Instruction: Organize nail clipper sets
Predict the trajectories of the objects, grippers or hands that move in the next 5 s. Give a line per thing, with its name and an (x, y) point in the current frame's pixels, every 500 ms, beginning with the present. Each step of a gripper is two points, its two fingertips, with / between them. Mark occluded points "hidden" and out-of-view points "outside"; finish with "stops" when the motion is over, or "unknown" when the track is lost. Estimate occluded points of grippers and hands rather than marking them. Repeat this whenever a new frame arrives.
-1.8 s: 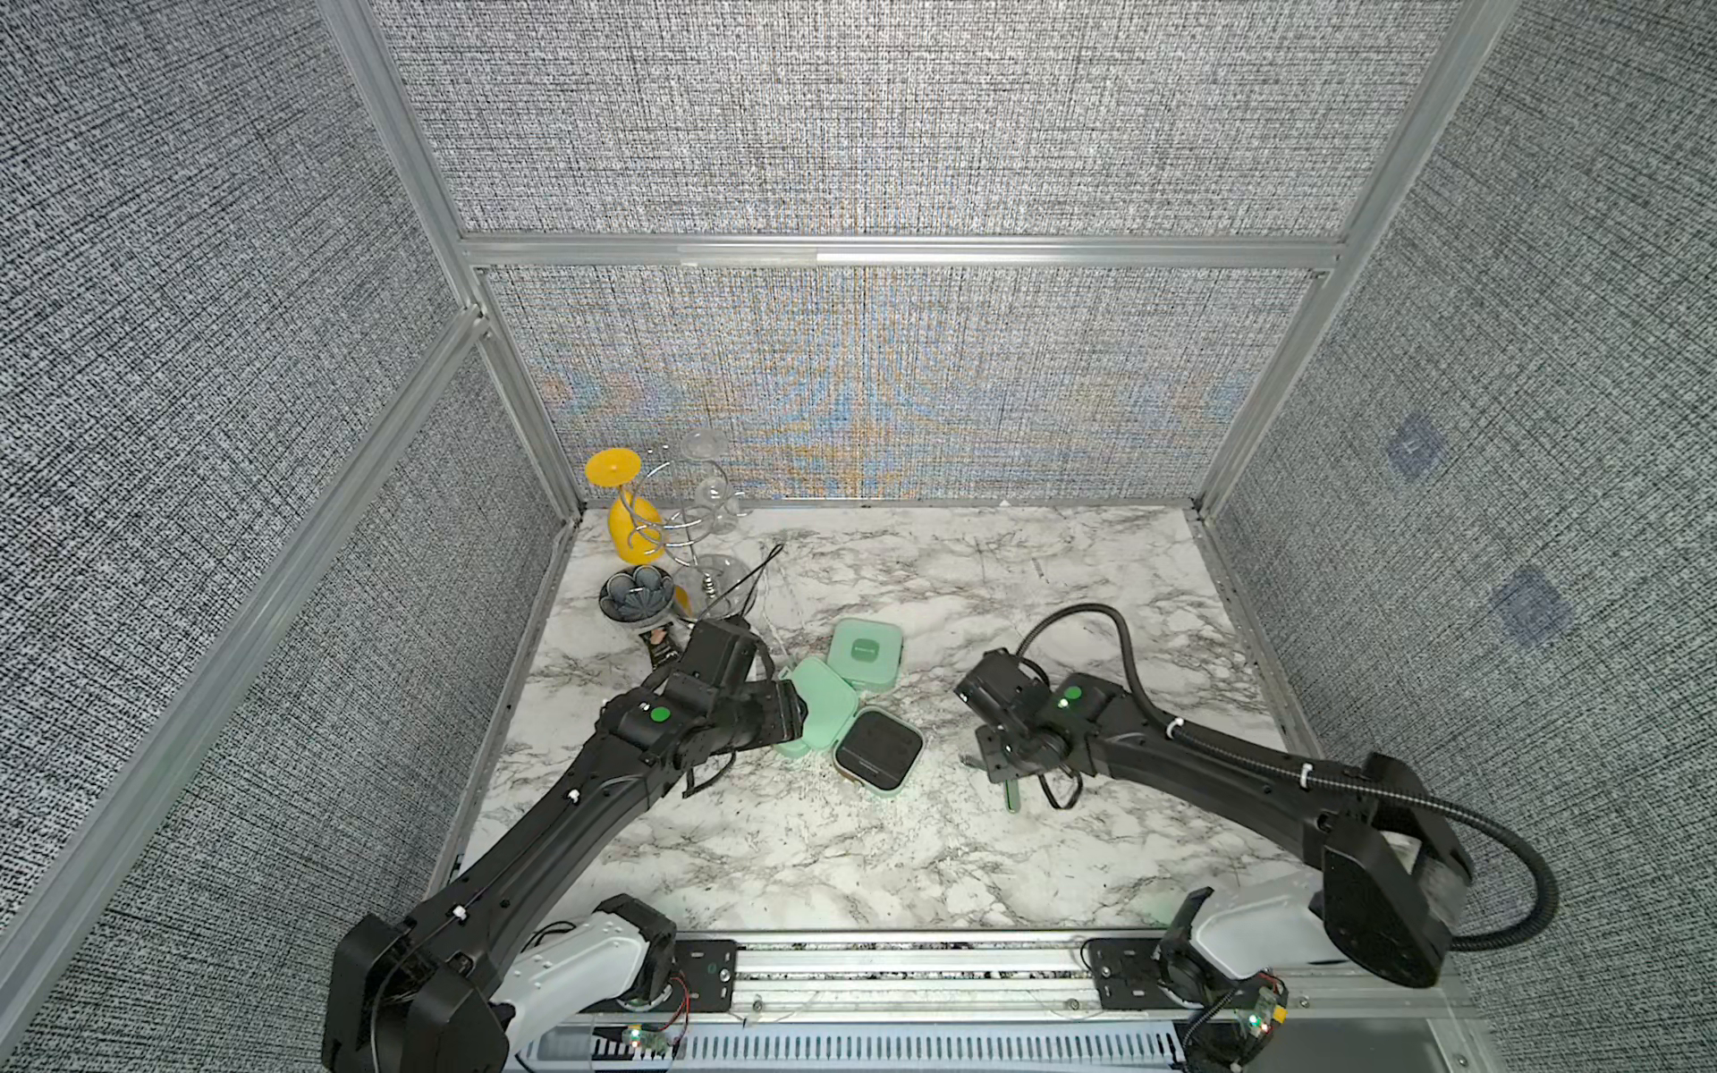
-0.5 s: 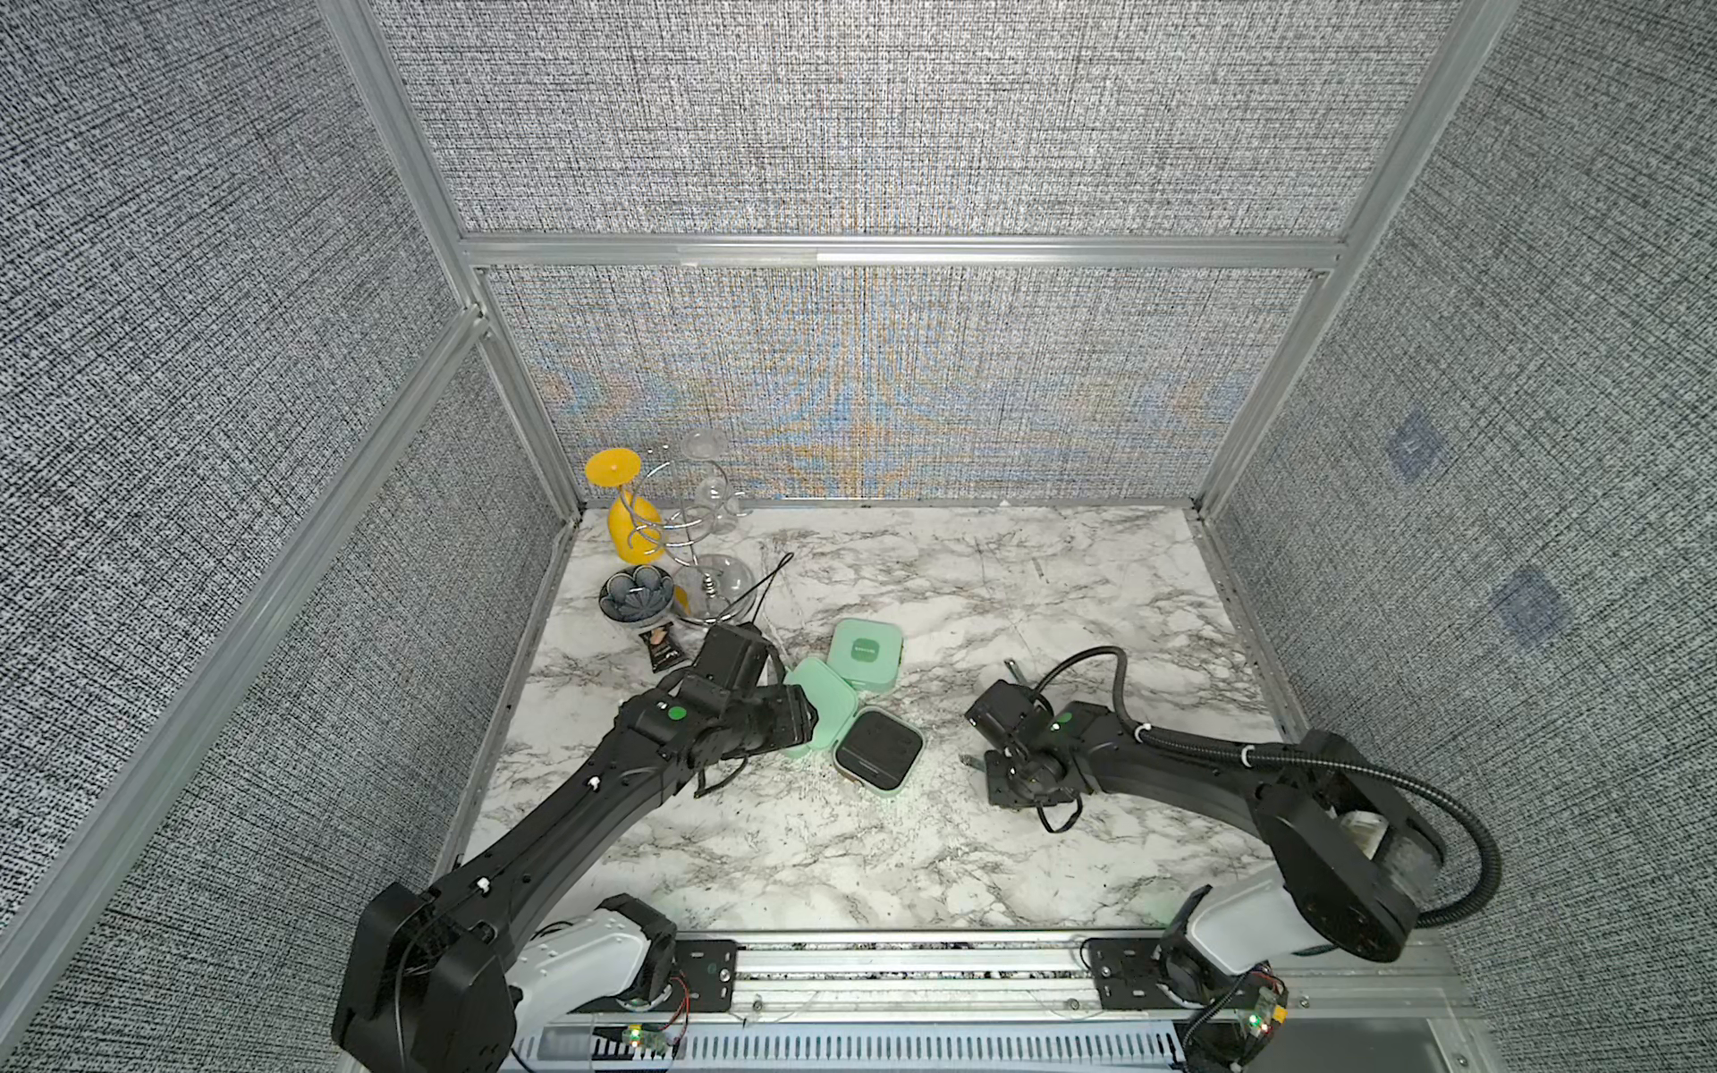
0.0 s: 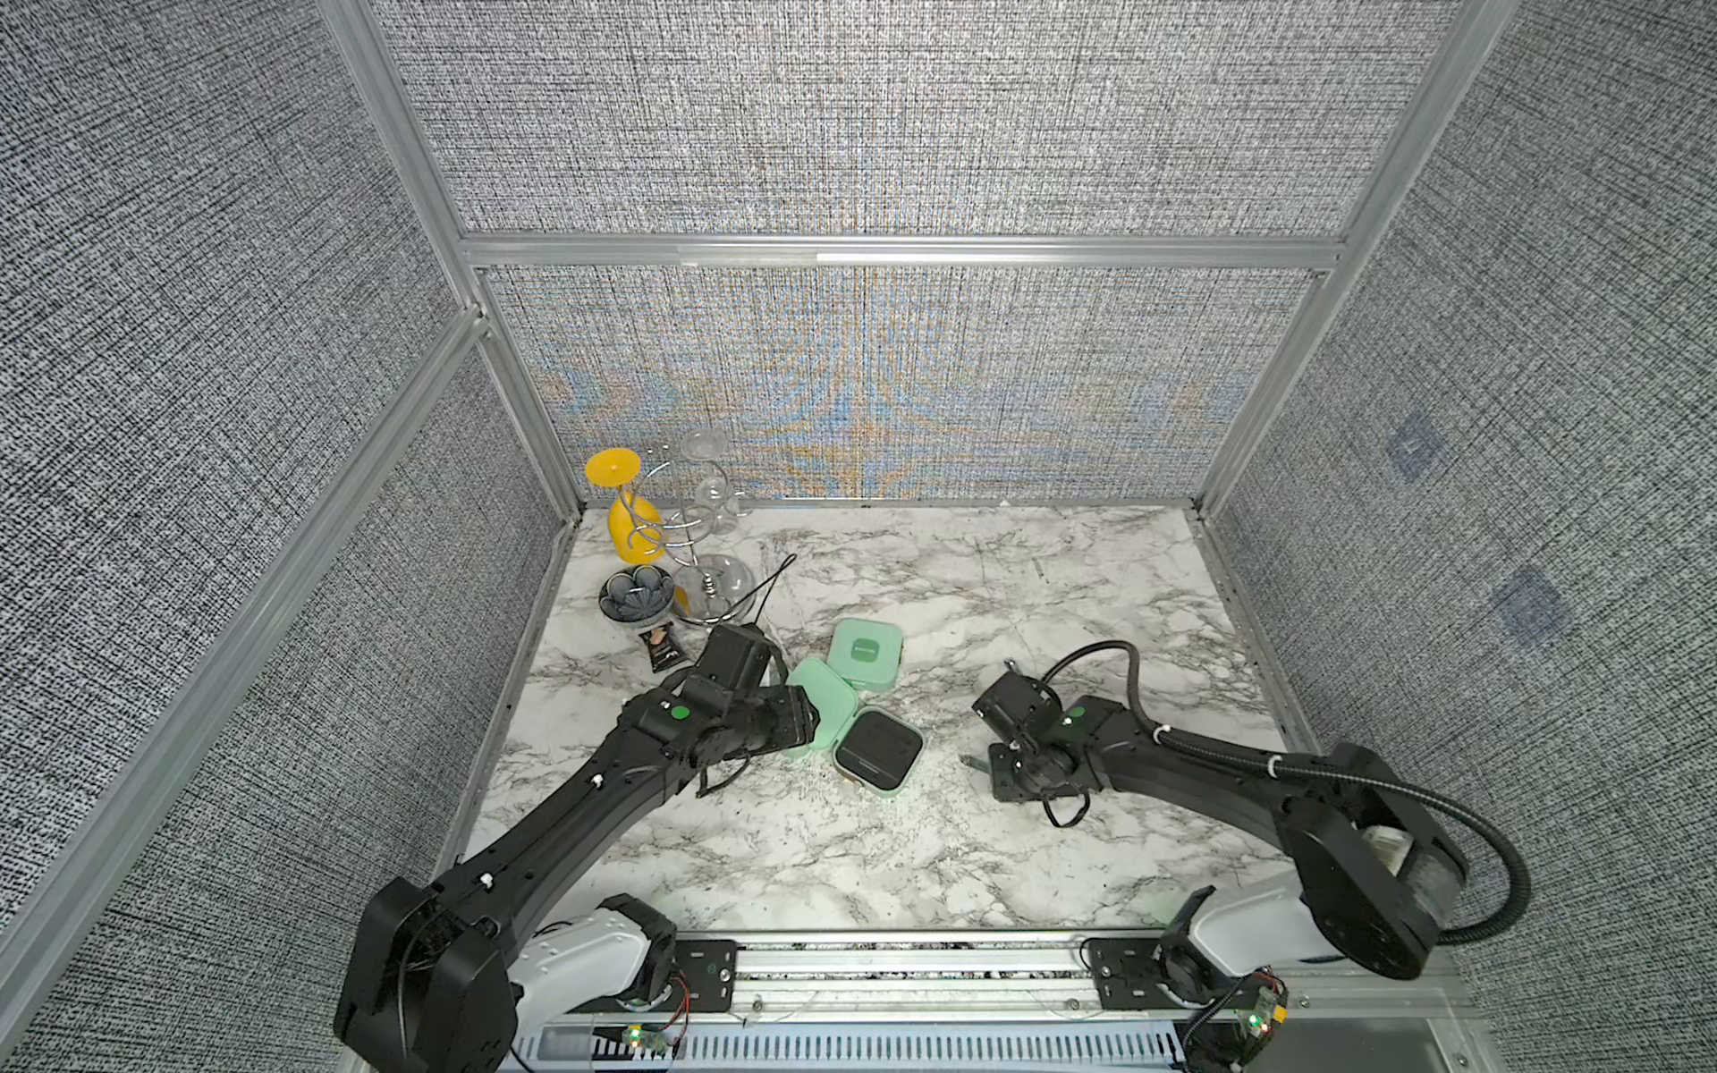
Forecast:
robot's right gripper: (1010, 782)/(1019, 782) (944, 725)/(950, 720) (885, 727)/(889, 720) (878, 754)/(882, 746) (881, 756)/(885, 749) (883, 761)/(887, 754) (883, 763)/(886, 756) (882, 762)/(886, 755) (873, 763)/(878, 757) (871, 760)/(877, 754) (878, 772)/(893, 757)

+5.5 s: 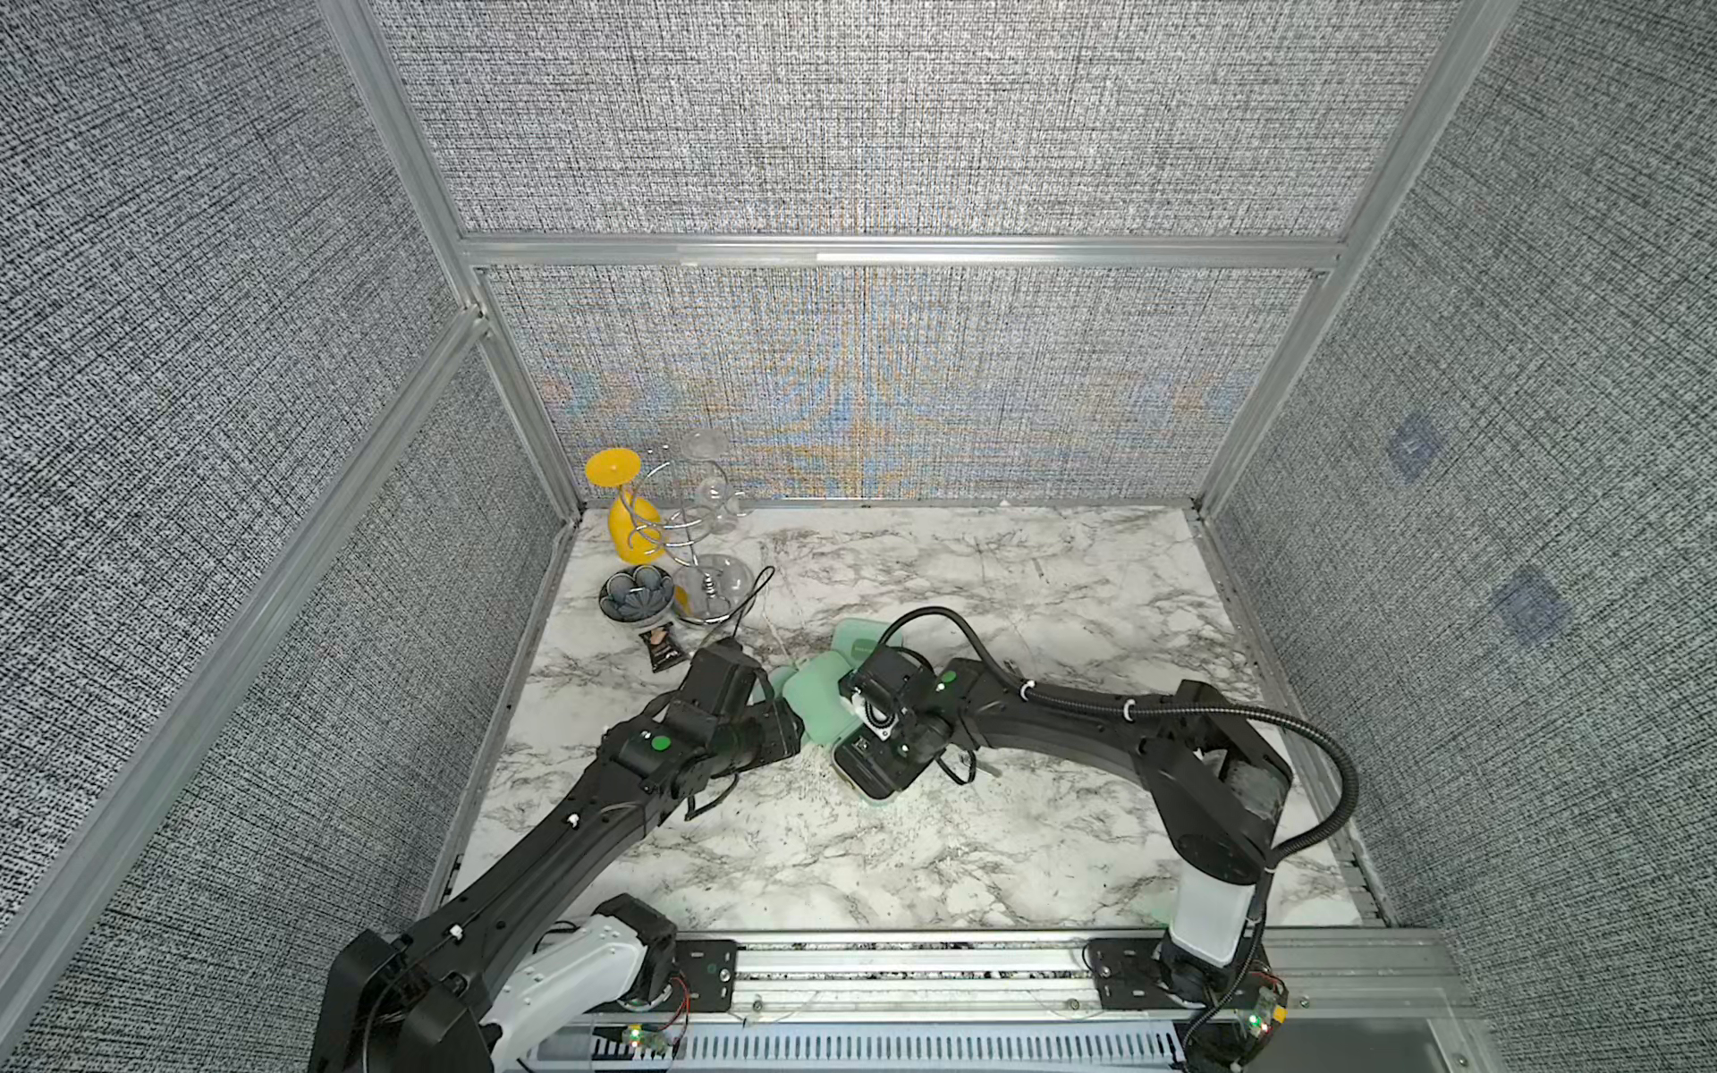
robot's right gripper: (886, 767)/(890, 762) (899, 776)/(901, 774) (898, 779)/(899, 777) (891, 784)/(892, 783) (895, 759)/(896, 758) (894, 771)/(895, 769) (893, 774)/(896, 771) (894, 774)/(896, 772) (876, 748)/(882, 743) (867, 751)/(872, 747) (903, 708)/(919, 699)

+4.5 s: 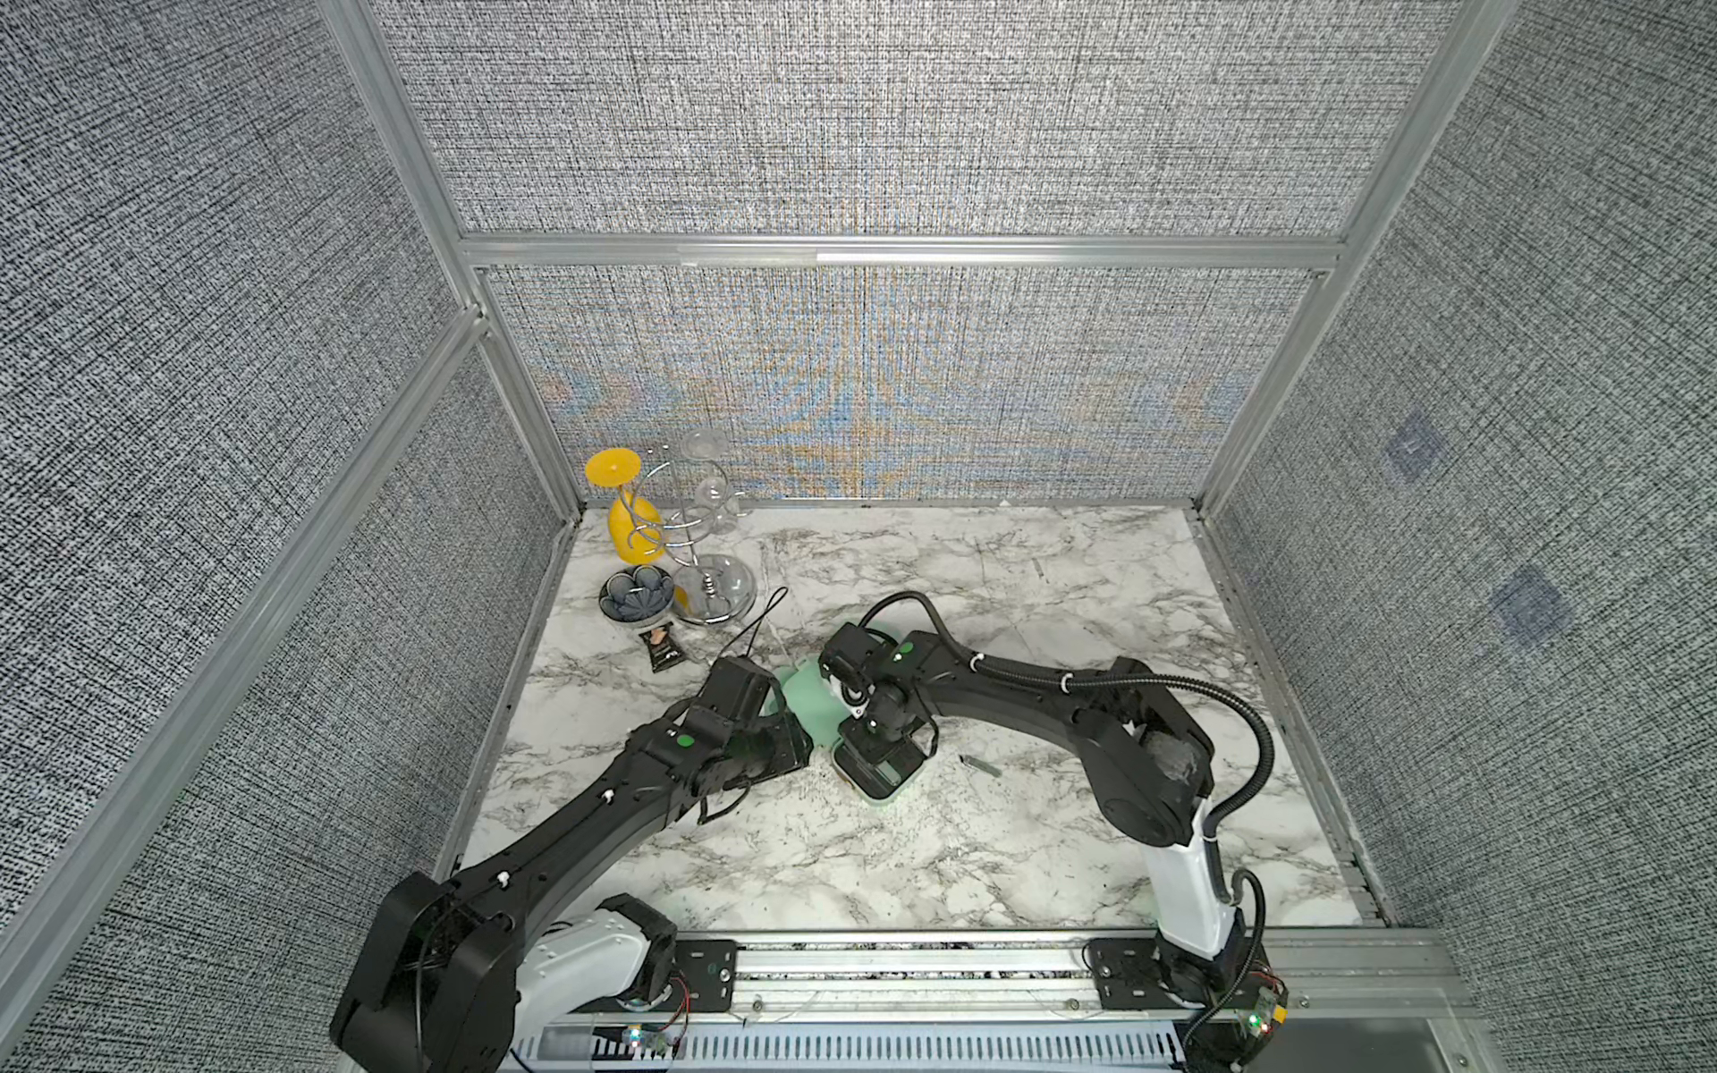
robot's left gripper: (778, 755)/(811, 743) (785, 758)/(817, 747) (803, 763)/(834, 752) stops
robot's right gripper: (867, 751)/(872, 747) (903, 708)/(919, 698) (991, 675)/(1024, 665) (1002, 687)/(1031, 678) (1005, 667)/(1027, 661) (1009, 671)/(1024, 667) (1008, 674)/(1021, 671) (1010, 666)/(1014, 665) (932, 701)/(935, 699) (890, 733)/(893, 730) (892, 740)/(895, 737)

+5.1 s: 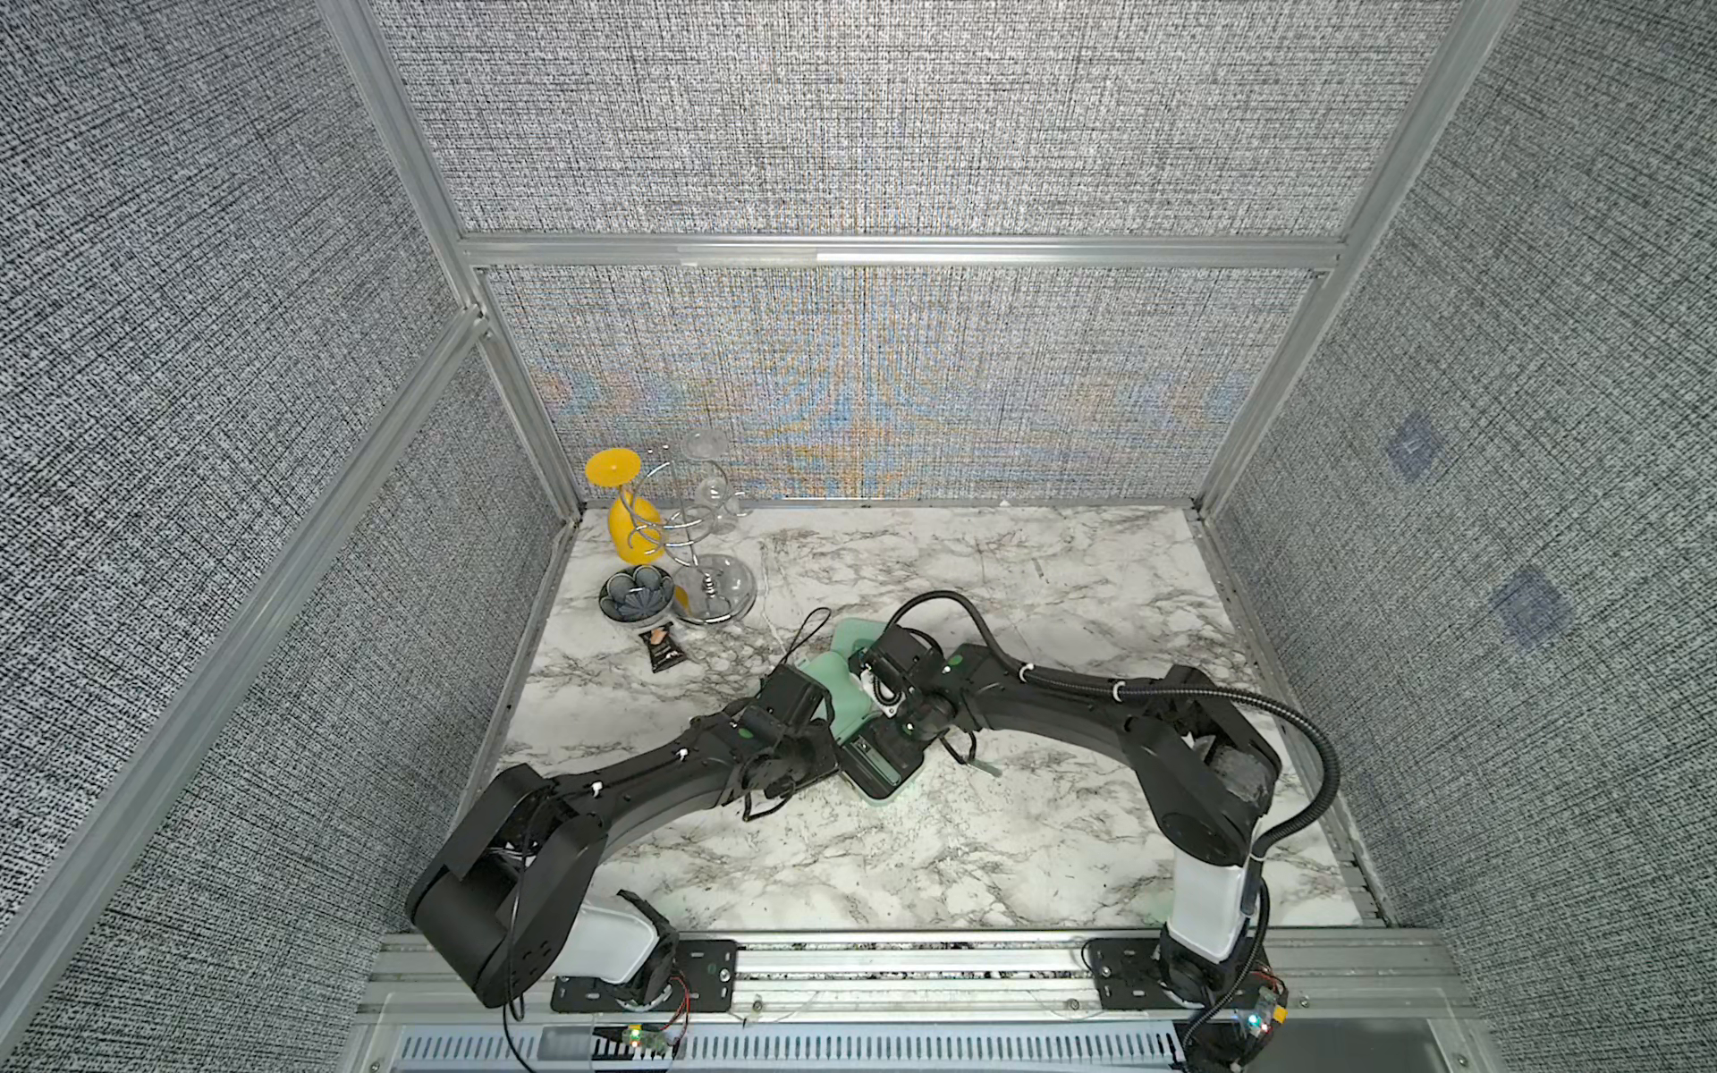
robot's right gripper: (892, 739)/(895, 737) (891, 741)/(895, 738) (892, 742)/(895, 739) (893, 743)/(896, 740) (894, 748)/(898, 745) (887, 746)/(898, 737) (887, 740)/(897, 731) (885, 734)/(886, 734) (886, 731)/(888, 729) (924, 738)/(948, 722) (963, 767)/(990, 751)

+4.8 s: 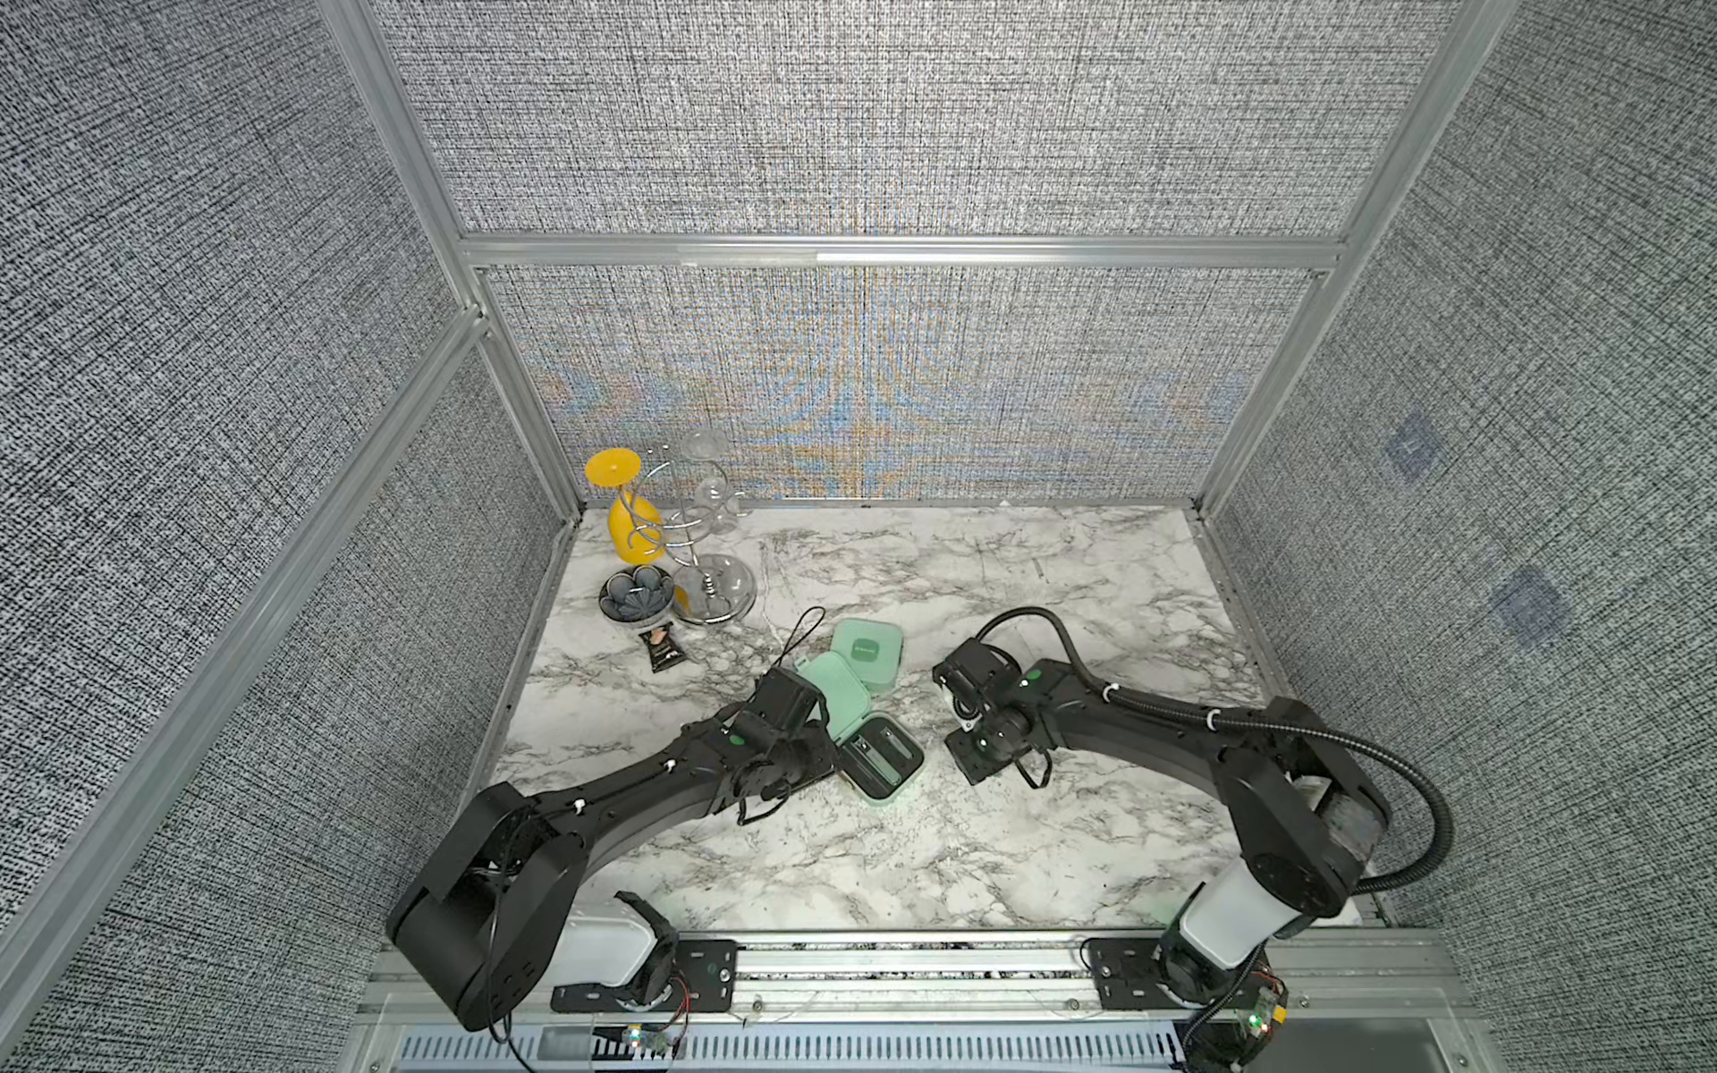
robot's right gripper: (959, 765)/(987, 749) (963, 768)/(985, 755) (967, 762)/(977, 756) (966, 762)/(983, 753) (971, 768)/(981, 763) (968, 756)/(972, 754) (909, 742)/(913, 739) (875, 742)/(878, 739) stops

